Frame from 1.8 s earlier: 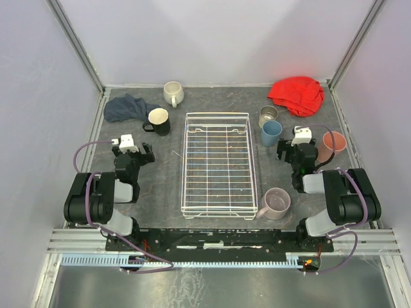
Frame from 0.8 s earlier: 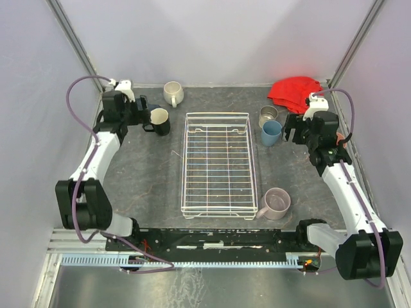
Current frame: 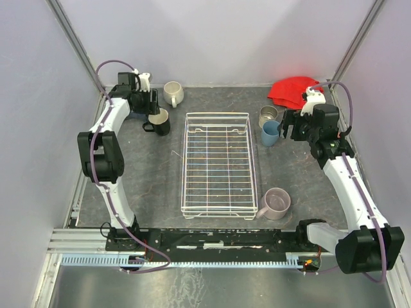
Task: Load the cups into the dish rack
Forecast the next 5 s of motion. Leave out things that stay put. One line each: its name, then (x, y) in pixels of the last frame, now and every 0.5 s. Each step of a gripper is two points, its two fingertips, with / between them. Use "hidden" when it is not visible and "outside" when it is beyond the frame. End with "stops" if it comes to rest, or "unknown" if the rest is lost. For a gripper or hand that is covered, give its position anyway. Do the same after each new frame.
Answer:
black mug: (159, 122) (160, 121) (164, 114) (181, 100) (199, 108) (205, 108) (205, 107) (203, 107) (202, 108) (204, 110) (205, 112)
robot's left gripper: (146, 111)/(159, 112) (153, 118)/(156, 118) (158, 115)/(158, 115) (170, 98)/(170, 97) (195, 114)/(195, 114) (202, 115)/(201, 114) (202, 113)/(202, 112) (200, 114)/(200, 113) (199, 112)/(199, 111) (195, 118)/(194, 114) (168, 124)/(170, 116)
robot's right gripper: (279, 127)/(299, 127) (278, 126)/(298, 126) (267, 128)/(283, 127) (245, 130)/(250, 131) (225, 139)/(226, 136) (212, 142)/(213, 138) (196, 133)/(197, 131) (195, 125)/(196, 125) (191, 124)/(191, 124) (196, 129)/(197, 128) (207, 132)/(208, 131)

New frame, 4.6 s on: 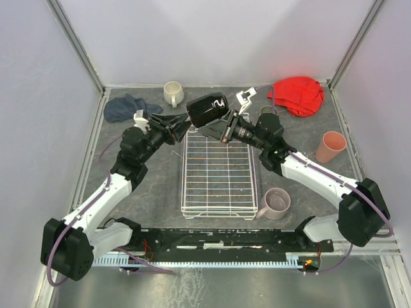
black mug: (207, 110) (204, 113) (199, 120) (196, 126) stops
robot's left gripper: (190, 120)/(188, 113) (167, 120)/(170, 113) (162, 124)/(167, 117) (157, 118)/(162, 112) (155, 113)/(161, 107) (157, 113)/(162, 107) (156, 101)/(163, 95) (168, 95)/(175, 92) (166, 96)/(174, 94) (170, 98)/(178, 97) (170, 102)/(174, 102)
robot's right gripper: (200, 128)/(201, 128) (207, 131)/(208, 130) (204, 136)/(206, 135) (202, 138)/(204, 137) (202, 141)/(204, 140) (194, 141)/(205, 137) (202, 140)/(215, 136) (214, 137)/(228, 133) (224, 132)/(238, 129) stops

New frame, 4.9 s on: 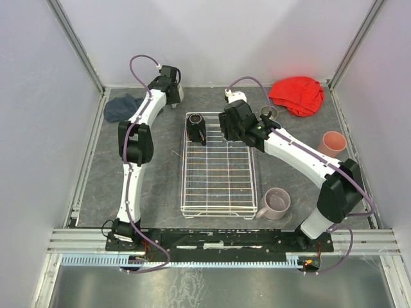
cream mug: (173, 93) (168, 103) (165, 120) (166, 138) (166, 146) (166, 146) (166, 146) (166, 146) (166, 146) (162, 136) (171, 111)
robot's left gripper: (170, 103)/(176, 102) (170, 103)/(172, 103) (163, 130)/(166, 130) (164, 154)/(167, 154) (162, 158)/(169, 157) (158, 154)/(168, 153) (148, 140)/(157, 138) (148, 143)/(158, 141) (153, 147)/(159, 146) (154, 145)/(154, 145) (161, 103)/(161, 103)
robot's right gripper: (226, 133)/(240, 130) (226, 133)/(240, 130) (230, 137)/(244, 133) (233, 147)/(247, 143) (232, 149)/(246, 145) (230, 150)/(244, 146) (230, 150)/(244, 146) (230, 150)/(245, 145) (230, 150)/(245, 145) (226, 148)/(241, 142) (206, 149)/(219, 145)

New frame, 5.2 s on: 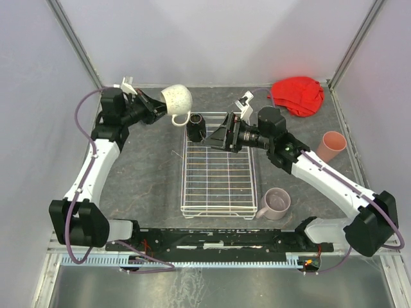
cream mug: (177, 101) (186, 99) (189, 101) (189, 101) (189, 101) (198, 105) (217, 114) (229, 123) (224, 131) (218, 128) (216, 126)
robot's left gripper: (172, 106)/(172, 106) (185, 105)/(185, 105) (188, 108)/(188, 108) (189, 108)/(189, 108) (189, 108)/(189, 108) (192, 112)/(193, 109) (183, 121)/(186, 114) (182, 124)/(187, 117) (177, 120)/(183, 113) (175, 120)/(181, 113) (174, 117)/(179, 111)
robot's right gripper: (202, 143)/(211, 146) (195, 124)/(200, 129) (191, 117)/(195, 122) (189, 117)/(190, 119) (189, 118)/(189, 119) (192, 120)/(192, 121) (218, 127)/(219, 128) (232, 138)/(235, 138) (231, 144)/(233, 143) (224, 139)/(226, 138) (222, 139)/(224, 138)

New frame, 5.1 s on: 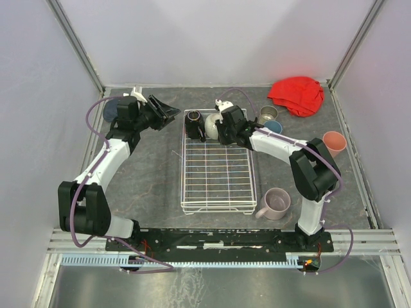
blue cup: (271, 133) (271, 133) (271, 133) (271, 133) (271, 133) (272, 133) (280, 114) (248, 115) (241, 104) (237, 104) (233, 105)
robot's left gripper: (174, 117)/(179, 111) (174, 117)/(179, 110) (176, 120)/(181, 115) (192, 123)/(198, 119) (193, 122)/(199, 118) (194, 122)/(200, 118) (201, 123)/(207, 117) (217, 116)/(221, 105) (221, 115)/(224, 102) (225, 111)/(226, 97) (227, 109)/(227, 99)
robot's right gripper: (221, 138)/(223, 138) (217, 140)/(229, 136) (228, 128)/(241, 125) (256, 123)/(270, 123) (261, 129)/(273, 130) (265, 129)/(265, 129) (276, 109)/(276, 109) (252, 109)/(252, 109) (251, 98)/(251, 98) (245, 98)/(245, 98) (242, 97)/(242, 97)

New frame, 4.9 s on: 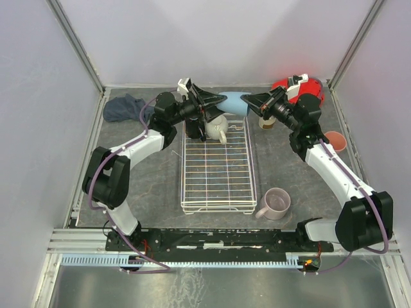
blue cup: (233, 103) (235, 114) (237, 124) (236, 131) (196, 138) (192, 145) (195, 149) (195, 145) stops
robot's left gripper: (227, 108)/(227, 99) (227, 117)/(231, 109) (228, 118)/(238, 116) (225, 123)/(239, 124) (186, 133)/(200, 133) (180, 138)/(194, 139) (186, 142)/(199, 145) (187, 137)/(200, 140) (186, 138)/(199, 141) (183, 139)/(201, 142) (179, 132)/(199, 135)
robot's right gripper: (242, 97)/(242, 97) (241, 105)/(245, 112) (258, 118)/(269, 122) (267, 124)/(280, 127) (268, 125)/(281, 128) (266, 125)/(279, 127) (266, 125)/(279, 128) (265, 125)/(278, 128) (265, 125)/(278, 128) (264, 127)/(279, 130) (259, 116)/(274, 119)

